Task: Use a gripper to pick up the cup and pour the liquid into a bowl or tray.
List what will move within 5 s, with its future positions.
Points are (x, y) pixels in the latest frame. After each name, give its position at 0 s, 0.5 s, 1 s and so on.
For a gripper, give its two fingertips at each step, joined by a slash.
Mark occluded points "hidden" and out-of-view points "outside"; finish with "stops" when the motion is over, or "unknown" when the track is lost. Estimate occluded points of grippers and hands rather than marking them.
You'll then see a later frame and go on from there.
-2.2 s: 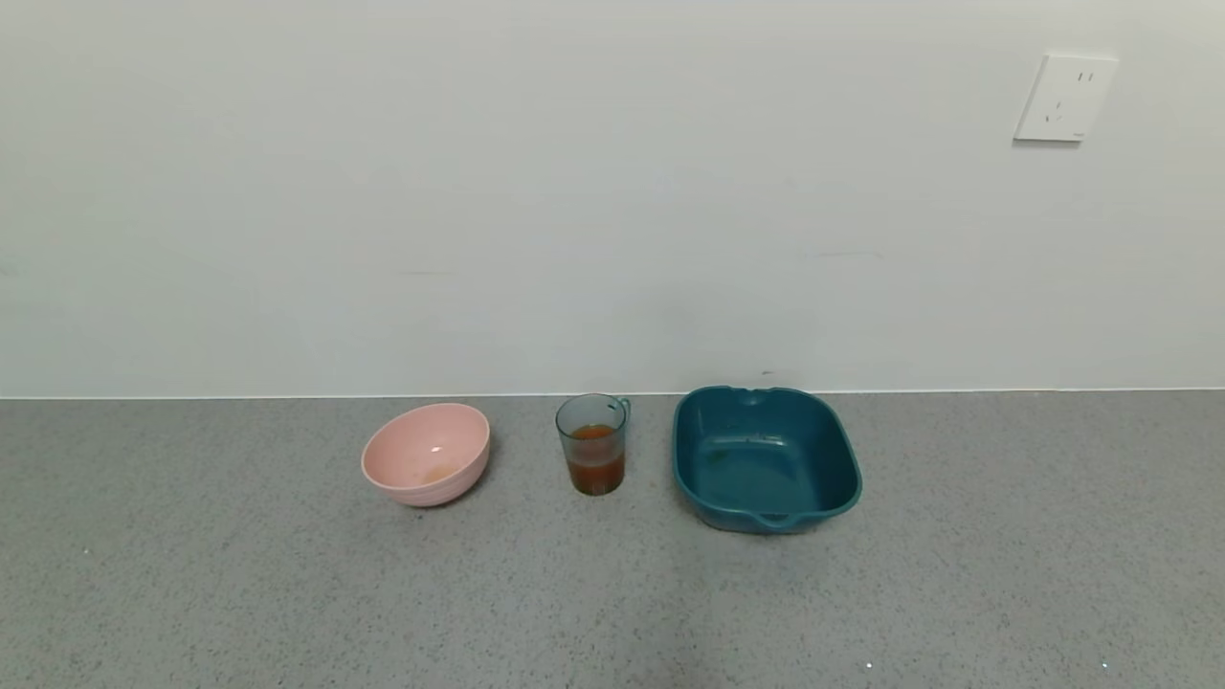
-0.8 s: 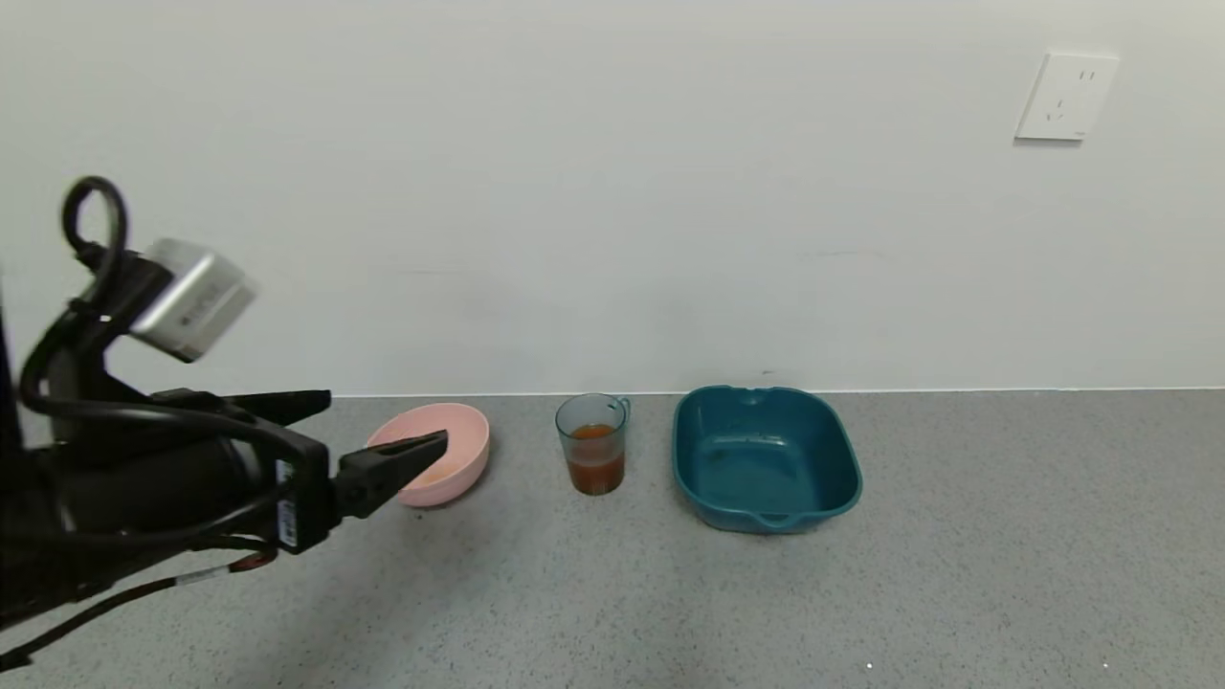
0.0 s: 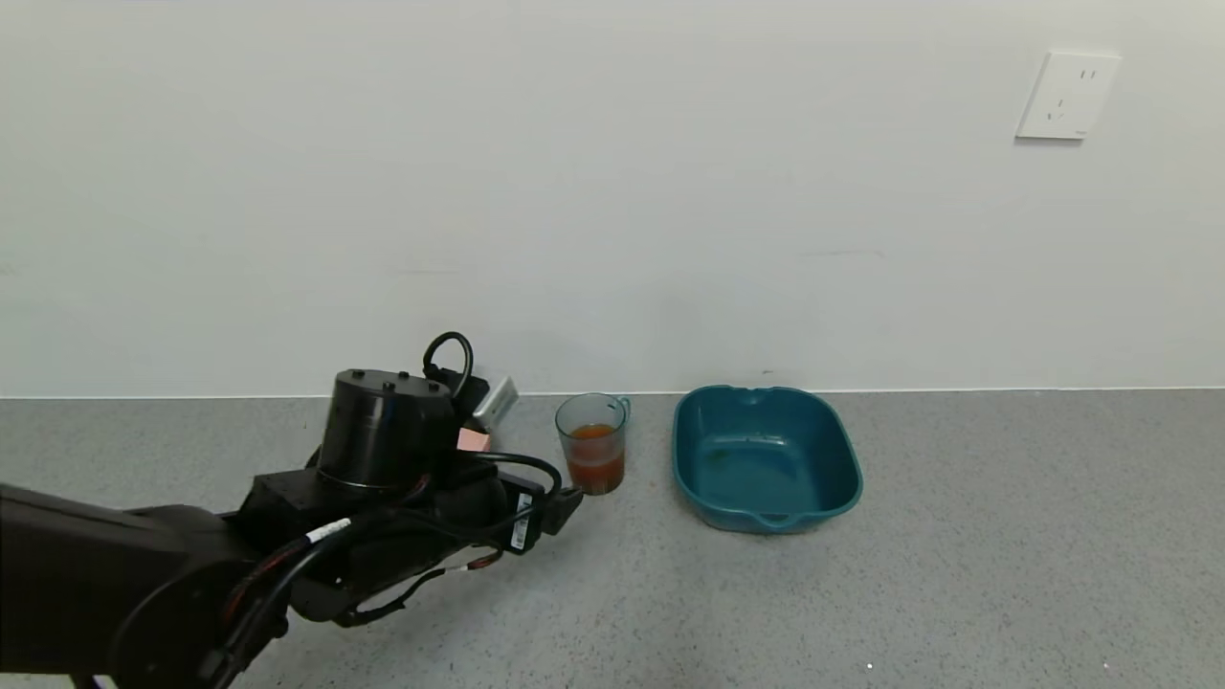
robot's left gripper: (486, 461)/(573, 487) (518, 472)/(597, 494) (535, 470)/(610, 484) (543, 475)/(615, 487) (550, 467)/(620, 478) (551, 465)/(621, 475) (553, 465)/(623, 476) (556, 455)/(625, 464) (559, 447)/(628, 454) stops

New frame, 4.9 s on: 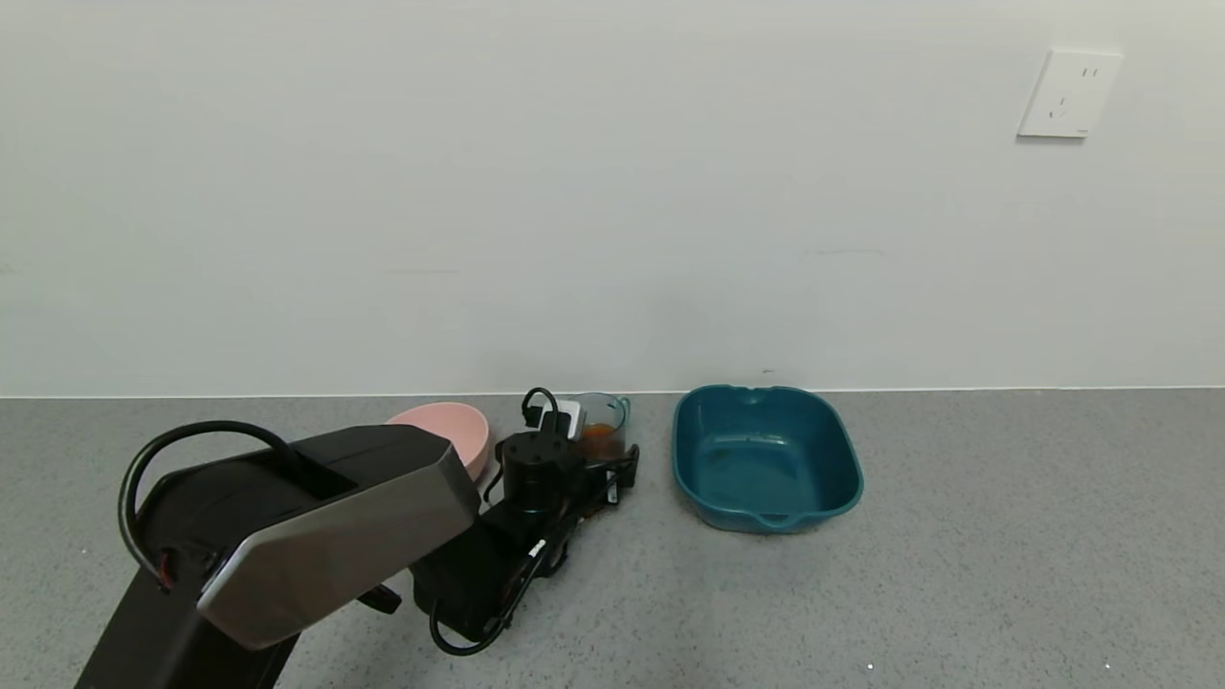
clear blue cup: (593, 446) (593, 446) (593, 444) (594, 442) (595, 438) (595, 401) (607, 370) (629, 363) (654, 365) (680, 367) (691, 371)
robot's left gripper: (562, 441)/(630, 447) (563, 441)/(630, 447) (571, 441)/(623, 446) (571, 441)/(622, 446) (569, 437)/(621, 442) (566, 400)/(621, 405) (576, 367)/(632, 377) (592, 350)/(649, 367) (616, 355)/(670, 382) (639, 353)/(691, 386) (652, 350)/(702, 387)

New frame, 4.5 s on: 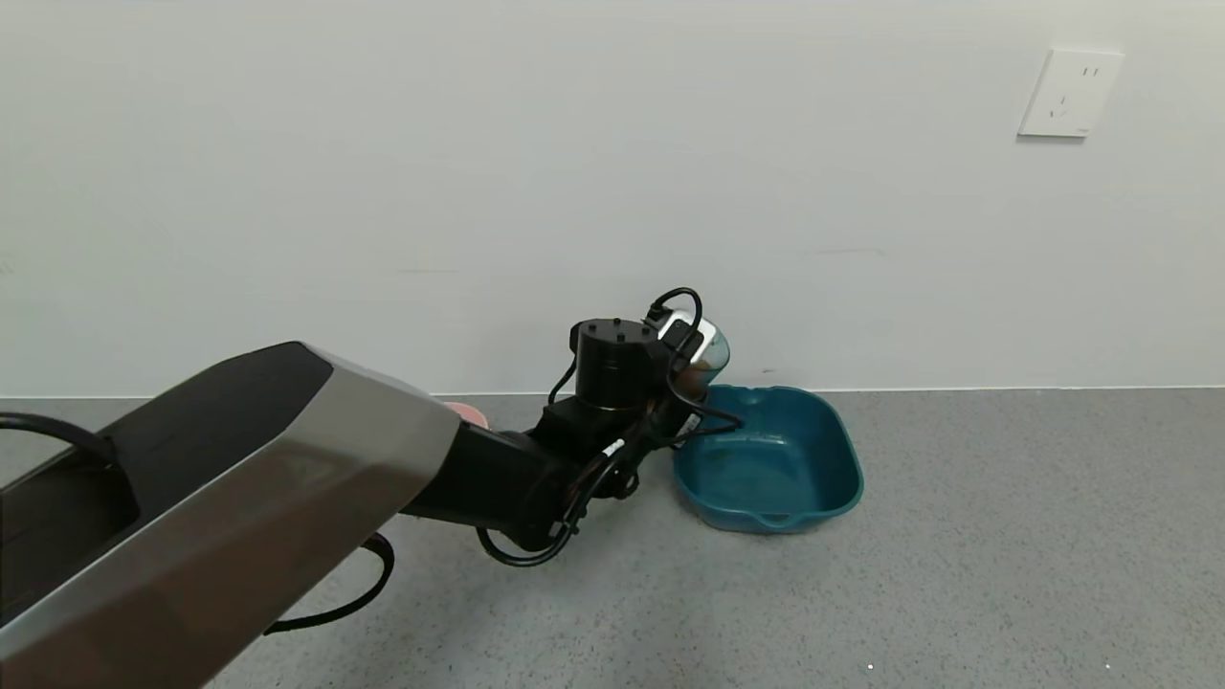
clear blue cup: (681, 367) (692, 372) (701, 377) (702, 387) (704, 389) (715, 391) (719, 394) (716, 393) (712, 392) stops
robot's left gripper: (640, 352)/(693, 386) (652, 350)/(702, 387) (658, 360)/(705, 401) (655, 367)/(699, 410) (651, 365)/(690, 411) (656, 367)/(691, 416) (661, 369)/(690, 421) (662, 363)/(682, 418) (663, 358)/(677, 414) (660, 355)/(669, 412) (661, 350)/(663, 407)

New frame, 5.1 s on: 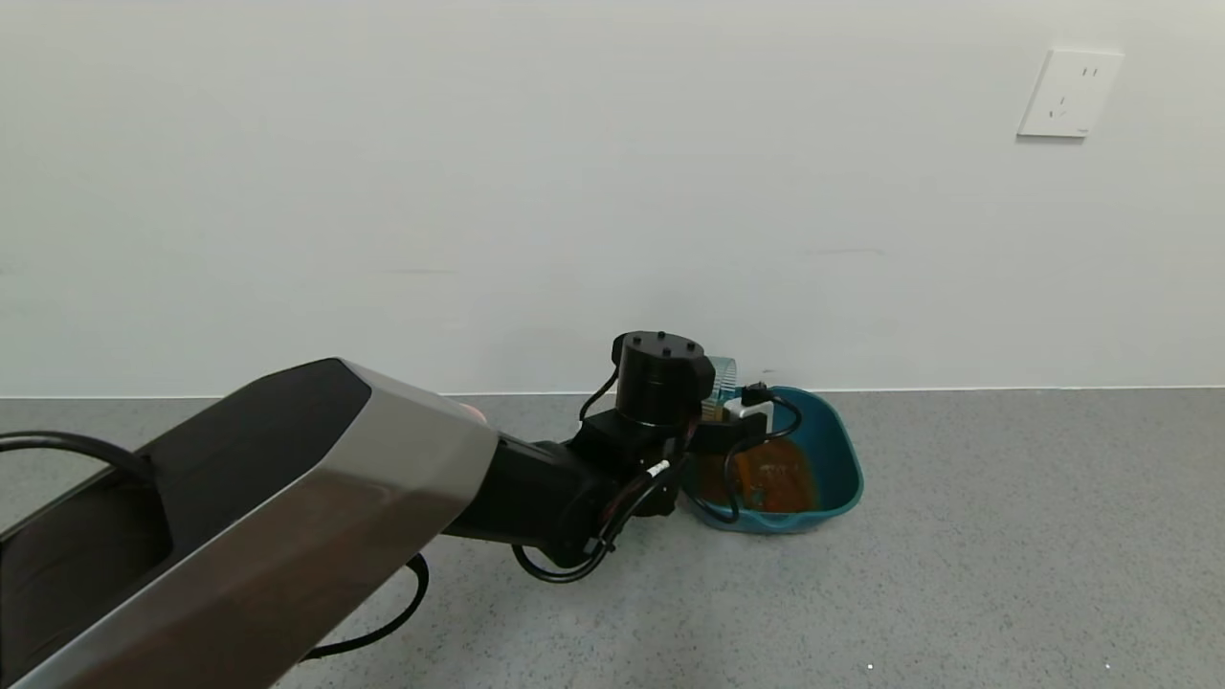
clear blue cup: (708, 385) (712, 379) (715, 378) (712, 377) (709, 376) (711, 377) (718, 381) (719, 386) (691, 382) (654, 373) (626, 353)
robot's left gripper: (662, 347)/(663, 404) (673, 336)/(666, 394) (682, 333)/(670, 390) (692, 324)/(674, 380) (690, 334)/(671, 388) (691, 333)/(672, 388) (684, 335)/(678, 394) (670, 341)/(683, 405) (637, 347)/(666, 407) (612, 357)/(653, 409) (576, 349)/(634, 380)

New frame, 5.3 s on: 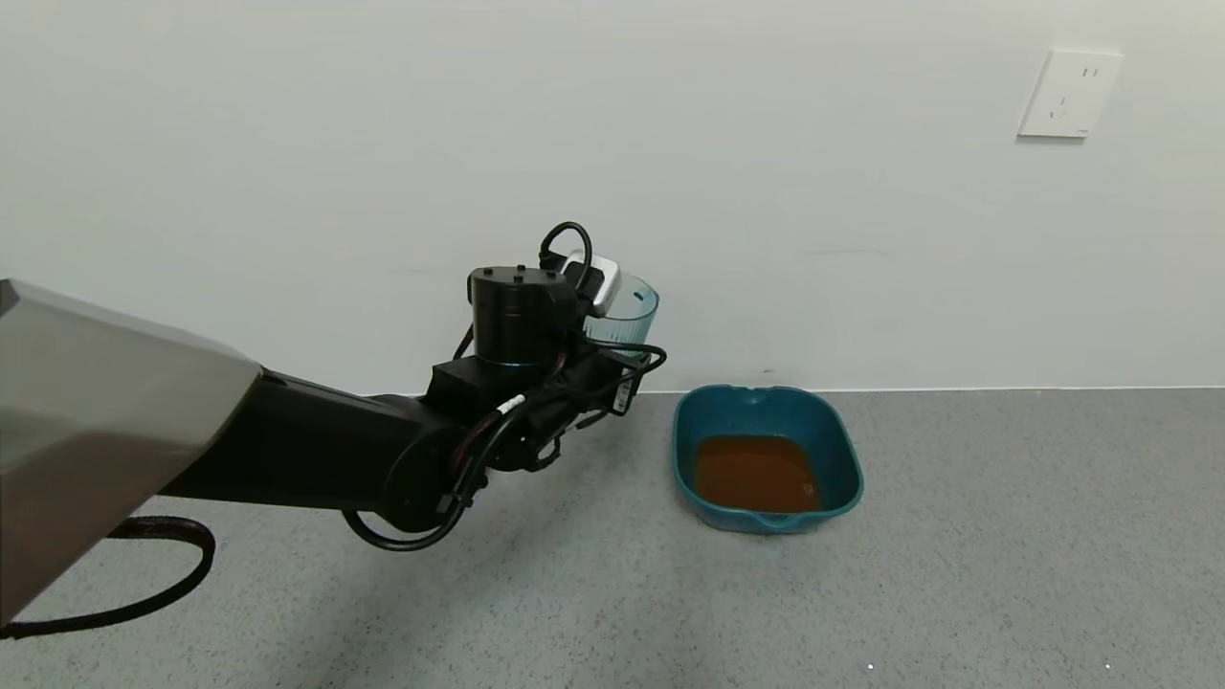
clear blue cup: (611, 333) (605, 355) (598, 377) (595, 402) (594, 425) (593, 438) (593, 445) stops
robot's left gripper: (575, 330)/(638, 352) (565, 341)/(628, 347) (565, 373)/(626, 377) (566, 411)/(623, 415) (567, 429)/(622, 432) (567, 440)/(622, 440) (568, 445)/(622, 445) (570, 451)/(624, 451) (566, 452)/(625, 453) (563, 456)/(629, 457) (557, 462)/(627, 468)

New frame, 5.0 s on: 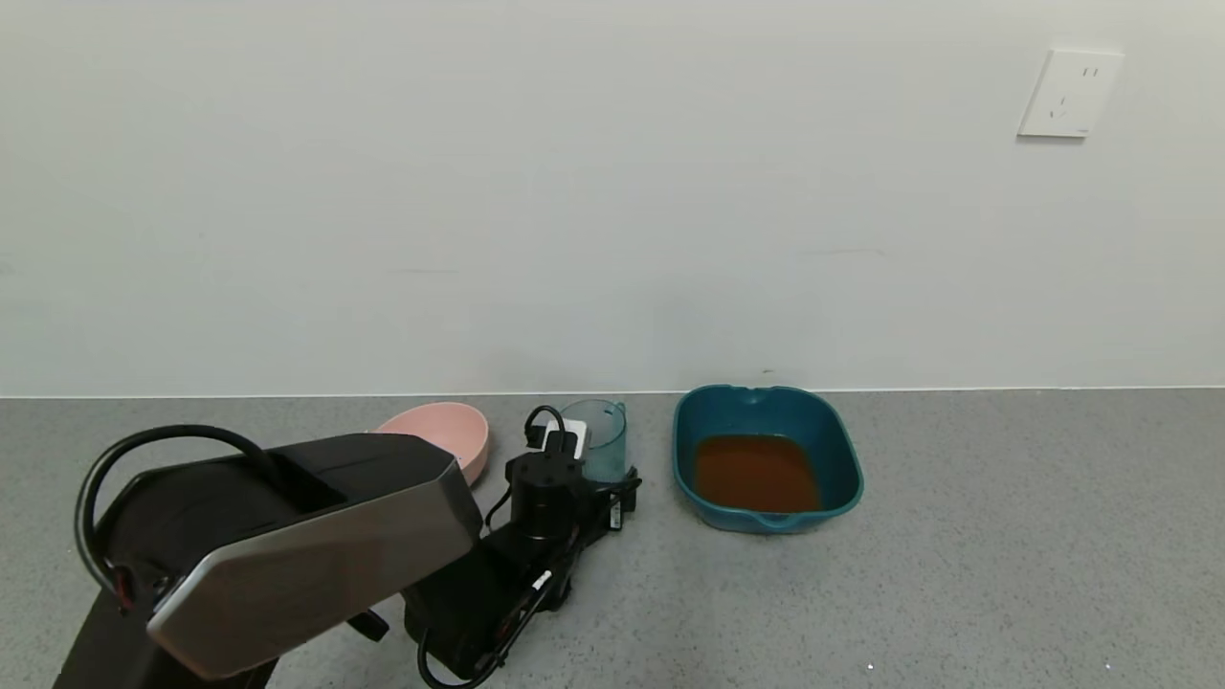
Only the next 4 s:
robot's left gripper: (557, 462)/(627, 468) (544, 444)/(621, 452) (509, 409)/(600, 422) (373, 368)/(490, 387) outside/(135, 459) outside outside outside outside

